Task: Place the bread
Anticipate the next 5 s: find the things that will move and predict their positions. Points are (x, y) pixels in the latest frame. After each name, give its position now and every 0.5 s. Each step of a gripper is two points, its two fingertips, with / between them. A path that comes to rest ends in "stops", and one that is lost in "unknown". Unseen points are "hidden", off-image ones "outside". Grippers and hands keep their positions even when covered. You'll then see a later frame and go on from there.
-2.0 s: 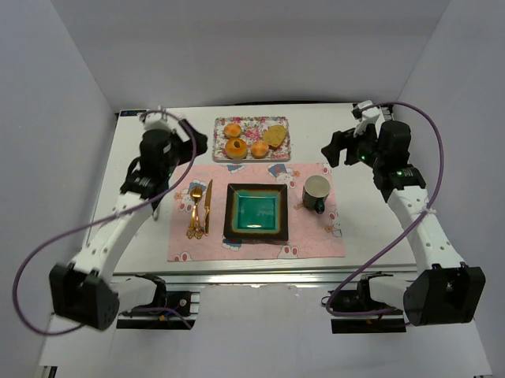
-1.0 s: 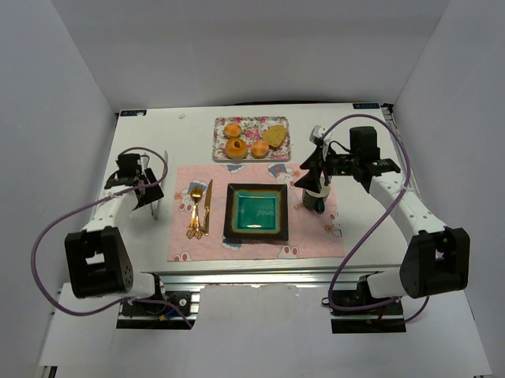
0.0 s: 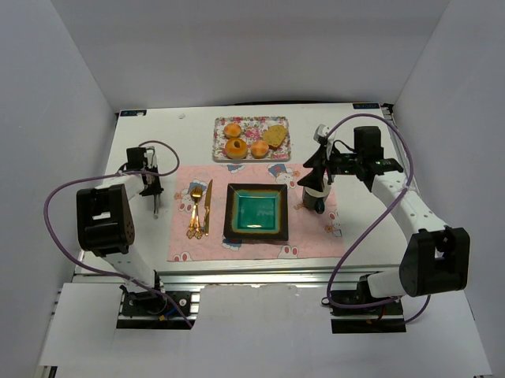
metal tongs: (155, 183) (186, 160) (214, 148) (233, 153) (242, 157) (244, 159) (245, 162) (245, 163) (246, 165) (245, 169) (238, 187)
small round bun: (260, 149) (260, 149) (260, 149) (260, 149) (260, 149) (260, 149) (260, 148) (260, 148) (260, 148) (260, 150) (259, 165)
robot's left gripper: (155, 192)/(159, 192) (170, 169)/(173, 168) (211, 151)/(216, 149) (230, 161)/(236, 158) (239, 164)/(245, 160) (241, 166)/(247, 161) (242, 170)/(247, 164) (243, 170)/(248, 164) (246, 173)/(249, 169) (247, 171)/(250, 167) (242, 167)/(245, 164)
robot's right gripper: (297, 182)/(303, 166) (300, 180)/(307, 163) (302, 179)/(308, 163) (303, 178)/(310, 162) (304, 179)/(311, 163) (305, 179)/(311, 163) (305, 180)/(312, 164) (306, 179)/(313, 163) (306, 179)/(313, 163) (307, 180)/(314, 163) (308, 183)/(314, 167)

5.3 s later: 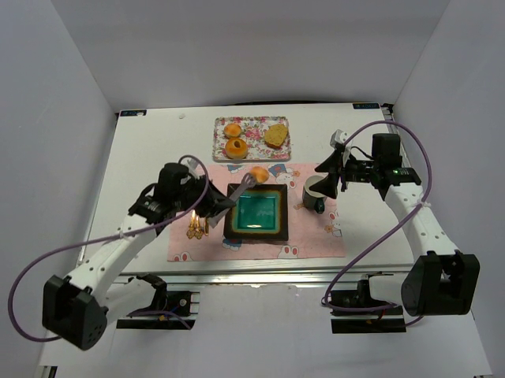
metal tongs: (233, 199) (235, 214) (236, 213) (242, 192) (248, 160) (251, 154) (253, 155) (254, 155) (252, 156) (240, 170) (228, 189)
small round bun: (259, 175) (262, 193) (262, 202) stops
slice of bread: (275, 135) (275, 135) (275, 135) (275, 135) (275, 135) (275, 135) (276, 134) (276, 134) (275, 135) (269, 143) (261, 154)
robot's left gripper: (232, 207)/(235, 204) (236, 228)/(239, 225) (231, 229)/(237, 224) (237, 204)/(244, 199) (245, 167)/(249, 161) (250, 160)/(254, 154) (252, 158)/(256, 152) (253, 162)/(257, 156) (255, 158)/(257, 155) (251, 159)/(252, 158) (227, 198)/(228, 197)

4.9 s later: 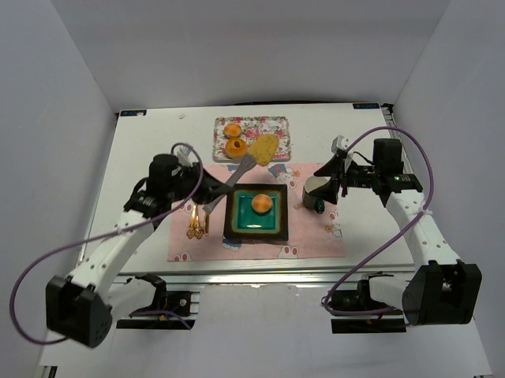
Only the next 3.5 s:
metal tongs: (230, 183) (217, 222) (217, 229) (209, 210) (194, 181) (170, 171) (155, 178) (152, 179)
slice of bread: (264, 149) (250, 191) (247, 201) stops
robot's left gripper: (231, 190)/(231, 189) (218, 229)/(219, 228) (215, 238)/(220, 233) (210, 227)/(217, 220) (199, 180)/(200, 179) (163, 175)/(165, 175) (147, 191)/(160, 189) (139, 187)/(162, 182)
robot's right gripper: (309, 192)/(314, 174) (306, 194)/(310, 176) (305, 194)/(309, 176) (305, 194)/(309, 176) (305, 192)/(307, 180) (304, 192)/(308, 176) (305, 193)/(309, 175) (311, 180)/(326, 165)

